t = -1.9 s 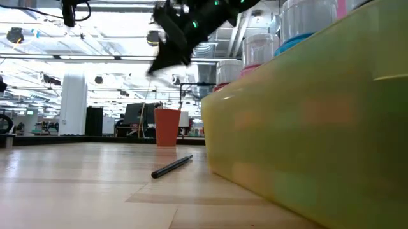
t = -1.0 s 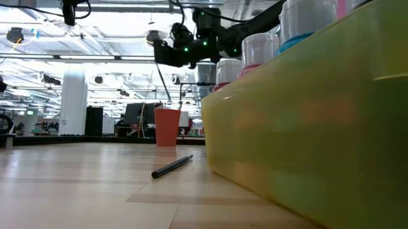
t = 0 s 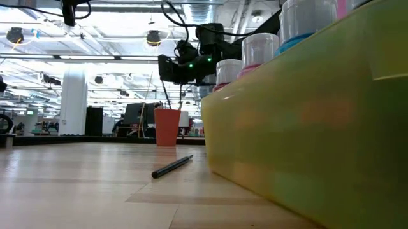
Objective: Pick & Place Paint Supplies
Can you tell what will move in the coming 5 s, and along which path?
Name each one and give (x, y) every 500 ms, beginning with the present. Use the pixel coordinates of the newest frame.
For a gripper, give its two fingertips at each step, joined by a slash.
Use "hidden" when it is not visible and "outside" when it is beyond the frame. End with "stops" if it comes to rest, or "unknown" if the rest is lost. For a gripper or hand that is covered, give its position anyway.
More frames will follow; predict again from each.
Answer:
black paintbrush: (172, 167) (172, 167) (172, 167) (172, 167) (172, 167) (164, 165) (162, 164) (162, 164) (166, 163) (171, 162) (177, 160)
robot's left gripper: outside outside (108, 1)/outside (111, 4)/outside (116, 7)/outside (116, 6)/outside outside (111, 38)/(105, 26) (100, 64)/(100, 64) (162, 141)/(162, 141) (181, 162)/(181, 162)
robot's right gripper: (162, 80)/(163, 81) (160, 58)/(168, 63) (166, 67)/(178, 76) (177, 131)/(193, 136) (185, 148)/(203, 151) (180, 166)/(192, 168) (176, 107)/(181, 109) outside outside outside outside

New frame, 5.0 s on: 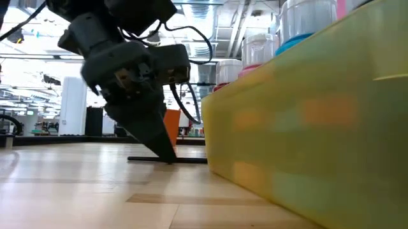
black paintbrush: (177, 160) (201, 155) (221, 153) hidden hidden hidden hidden hidden hidden hidden (216, 38)
robot's left gripper: (181, 162)/(181, 162) (196, 154)/(196, 154) (214, 90)/(214, 89) (178, 39)/(178, 35) (138, 8)/(138, 2) (141, 21)/(140, 15) (141, 21)/(141, 15) (141, 20)/(141, 14) (141, 20)/(141, 14) (139, 17)/(139, 10) outside
robot's right gripper: outside outside outside (271, 59)/(277, 59) (287, 124)/(294, 123) (294, 156)/(298, 154) (289, 143)/(293, 142) (292, 148)/(296, 147) (301, 158)/(302, 157) (287, 137)/(287, 137) (212, 73)/(212, 73)

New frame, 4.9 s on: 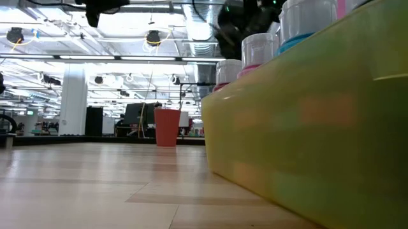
black paintbrush: (223, 36) (189, 48) (170, 77) (171, 86) (173, 98) (177, 117) (180, 136) (181, 147) (181, 149) (184, 149) (188, 149)
robot's left gripper: (129, 3)/outside outside outside outside outside outside outside (127, 5)/outside (125, 2)/outside (123, 0)/outside outside
robot's right gripper: (232, 91)/(232, 91) (188, 50)/(188, 50) (173, 77)/(173, 77) (178, 91)/(178, 91) (174, 90)/(174, 90) (172, 88)/(175, 92) (167, 77)/(169, 83) (191, 83)/(194, 85) (172, 118)/(182, 121) (174, 137)/(182, 138) (172, 150)/(181, 151)

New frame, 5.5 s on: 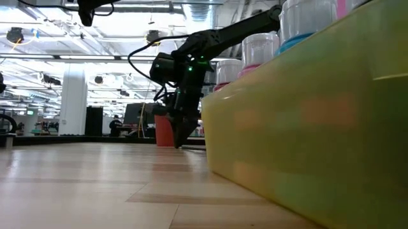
black paintbrush: (193, 148) (166, 111) (156, 76) (164, 77) (164, 76) hidden hidden hidden (168, 68) (171, 96) hidden
robot's right gripper: (179, 157)/(179, 157) (151, 103)/(151, 103) (158, 62)/(158, 62) (165, 64)/(165, 64) (154, 55)/(154, 55) (162, 35)/(162, 35) (191, 13)/(191, 13) (193, 18)/(193, 18) (170, 54)/(170, 54) (173, 74)/(173, 74) (167, 78)/(172, 81)

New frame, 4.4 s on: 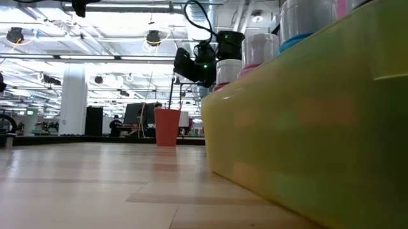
robot's left gripper: outside outside outside (96, 13)/(96, 13) (100, 22)/(100, 22) (101, 28)/(101, 28) (100, 32)/(100, 32) (107, 60)/(107, 60) (112, 63)/(112, 63) stops
robot's right gripper: (174, 72)/(174, 72) (169, 80)/(172, 82) (187, 14)/(188, 22) (256, 46)/(256, 48) (299, 19)/(299, 20) (290, 25)/(290, 25) (311, 31)/(311, 31) (307, 68)/(307, 68) stops

